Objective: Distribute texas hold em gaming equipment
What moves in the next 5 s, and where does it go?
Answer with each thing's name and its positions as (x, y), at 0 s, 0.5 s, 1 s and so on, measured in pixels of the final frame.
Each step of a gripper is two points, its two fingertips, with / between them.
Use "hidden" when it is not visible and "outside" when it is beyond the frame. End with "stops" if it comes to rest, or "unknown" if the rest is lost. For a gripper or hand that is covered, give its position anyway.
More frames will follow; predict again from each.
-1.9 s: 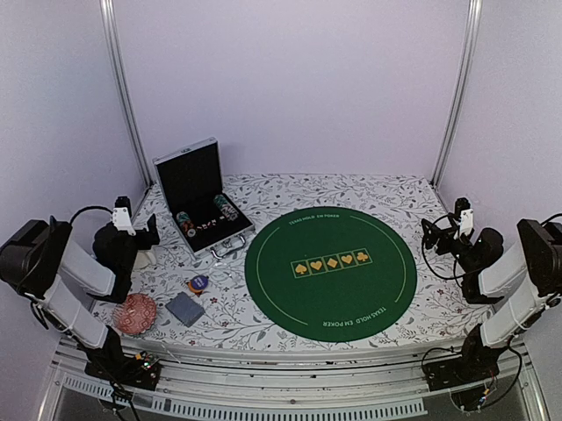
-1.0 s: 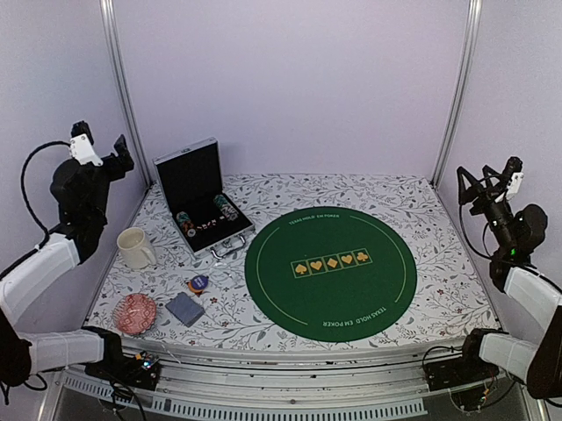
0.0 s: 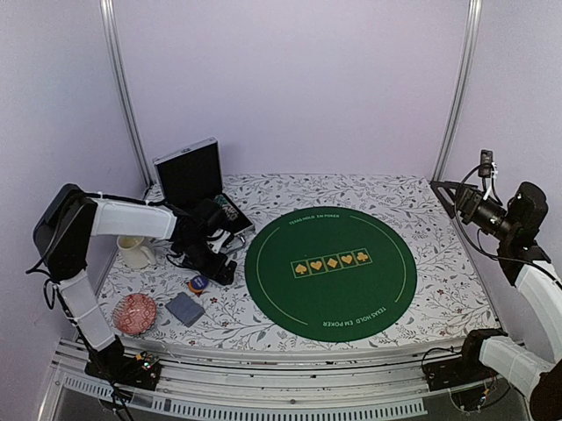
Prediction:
clear dealer button: hidden hidden hidden hidden hidden hidden (271, 254) (274, 251) (287, 249) (378, 243) (389, 250)
robot's left gripper: (204, 270)/(232, 282) (208, 266)/(232, 276) (212, 265)/(233, 276) (213, 269)/(233, 281) (215, 272)/(229, 280) (234, 262)/(247, 274) (264, 244)/(275, 263) (264, 237)/(275, 257) (261, 231)/(280, 264) (249, 235)/(273, 262) (232, 250)/(258, 270)
robot's right gripper: (433, 184)/(444, 184) (432, 189)/(443, 189) (433, 190)/(444, 189) (432, 191)/(444, 191) (432, 191)/(444, 191) (391, 203)/(401, 209) (287, 238)/(296, 240) (276, 244)/(281, 247) (288, 245)/(288, 246) (395, 238)/(396, 239) (396, 249)/(397, 250)

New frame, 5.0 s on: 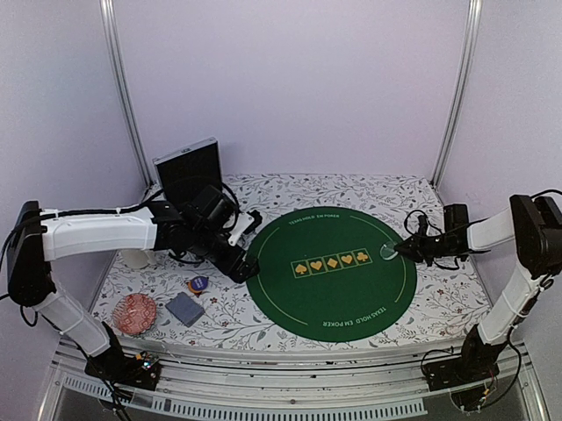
purple small blind button: (199, 282) (199, 282) (199, 282) (199, 282) (199, 282) (198, 282) (196, 281) (203, 282) (228, 294) hidden hidden
robot's left gripper: (231, 251)/(257, 271) (221, 258)/(248, 275) (184, 268)/(214, 276) (189, 275)/(211, 281) (192, 278)/(208, 282) (192, 277)/(206, 281) (191, 276)/(204, 280) (196, 272)/(208, 276) (217, 268)/(225, 271) (222, 286)/(243, 300) (222, 290)/(238, 303)
robot's right gripper: (396, 248)/(397, 250) (396, 237)/(414, 250) (386, 232)/(412, 241) (385, 234)/(411, 243) (385, 234)/(410, 243) stops

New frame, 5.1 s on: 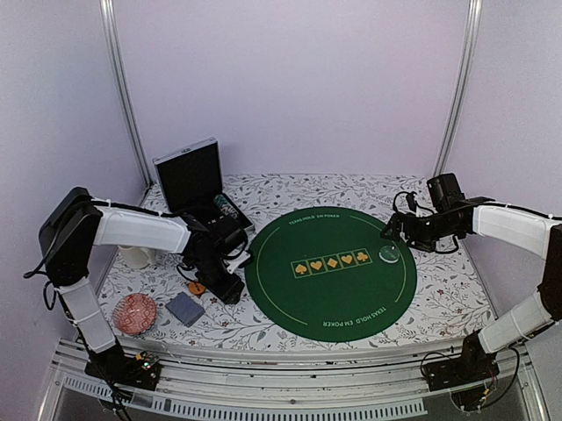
robot's left gripper: (222, 291)/(237, 303) (225, 293)/(237, 302) (225, 293)/(236, 302) (236, 286)/(247, 295) (277, 295)/(286, 306) (323, 311)/(331, 324) (335, 304)/(342, 318) (340, 299)/(347, 312) (339, 293)/(350, 316) (295, 272)/(315, 300) (188, 270)/(218, 281)

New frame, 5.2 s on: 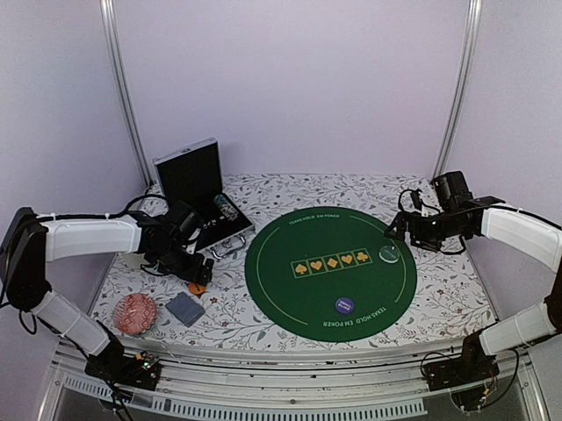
orange big blind button: (197, 286) (197, 286) (197, 286) (197, 286) (198, 286) (202, 289) (207, 291) (219, 290) (235, 290) (250, 290) (255, 295)
robot's left gripper: (180, 270)/(210, 279) (185, 277)/(210, 282) (189, 281)/(208, 286) (189, 280)/(208, 286) (190, 282)/(207, 287) (191, 284)/(204, 287) (197, 287)/(205, 289) (215, 285)/(216, 285) (235, 291)/(235, 291) (253, 283)/(253, 283) (265, 269)/(267, 270)

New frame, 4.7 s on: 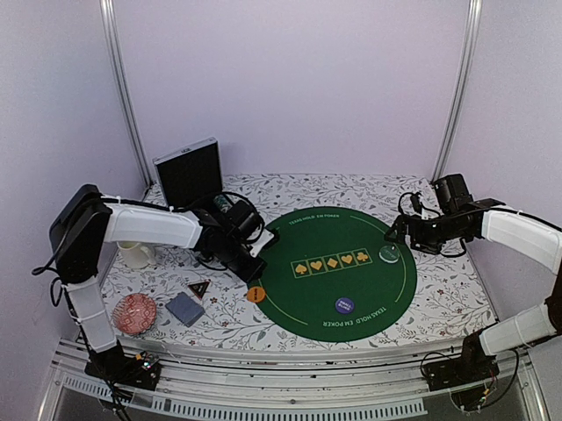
orange big blind button: (256, 294) (255, 296) (255, 296) (255, 295) (259, 291) (263, 286) (267, 281) (270, 276) stops
robot's left gripper: (260, 276)/(260, 276) (250, 268)/(265, 281) (239, 288)/(257, 307) (246, 291)/(257, 302) (248, 290)/(258, 301) (259, 279)/(269, 289) (261, 272)/(272, 283) (255, 253)/(275, 272) (213, 259)/(240, 275) (177, 243)/(207, 244) (167, 230)/(196, 226)
robot's right gripper: (385, 237)/(410, 246) (387, 239)/(413, 248) (386, 234)/(412, 243) (387, 237)/(412, 246) (387, 237)/(412, 246) (387, 236)/(413, 245) (387, 237)/(413, 246) (388, 235)/(414, 244) (394, 230)/(420, 238) (405, 223)/(433, 229) (408, 215)/(436, 218)

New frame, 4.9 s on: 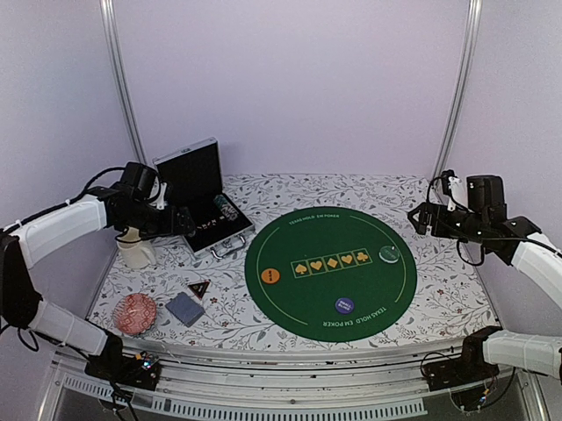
robot's left gripper: (165, 232)/(194, 228) (174, 207)/(197, 207) (171, 215)/(188, 223) (183, 224)/(194, 231) (183, 222)/(195, 231) (185, 223)/(196, 232) (188, 227)/(200, 235) (186, 225)/(199, 235) stops
robot's right gripper: (409, 215)/(437, 219) (404, 210)/(429, 208) (394, 207)/(419, 205) (392, 204)/(417, 202) (392, 205)/(416, 203) stops

